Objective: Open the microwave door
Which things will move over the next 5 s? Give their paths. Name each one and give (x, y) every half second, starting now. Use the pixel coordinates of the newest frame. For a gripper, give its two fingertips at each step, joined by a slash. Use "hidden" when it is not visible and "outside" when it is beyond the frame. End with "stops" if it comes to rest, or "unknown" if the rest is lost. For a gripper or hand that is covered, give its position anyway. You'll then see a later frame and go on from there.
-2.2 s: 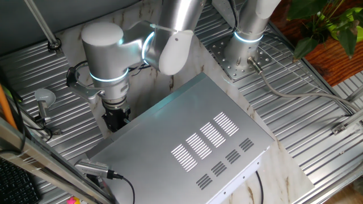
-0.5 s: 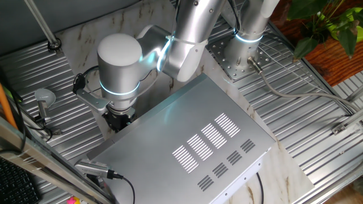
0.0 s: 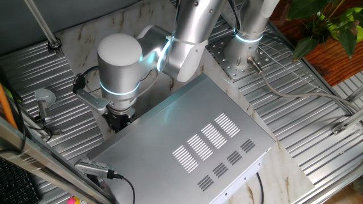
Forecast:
gripper: (124, 138)/(117, 133) (124, 138)/(117, 133) (122, 135)/(118, 132) (118, 128)/(118, 128) stops

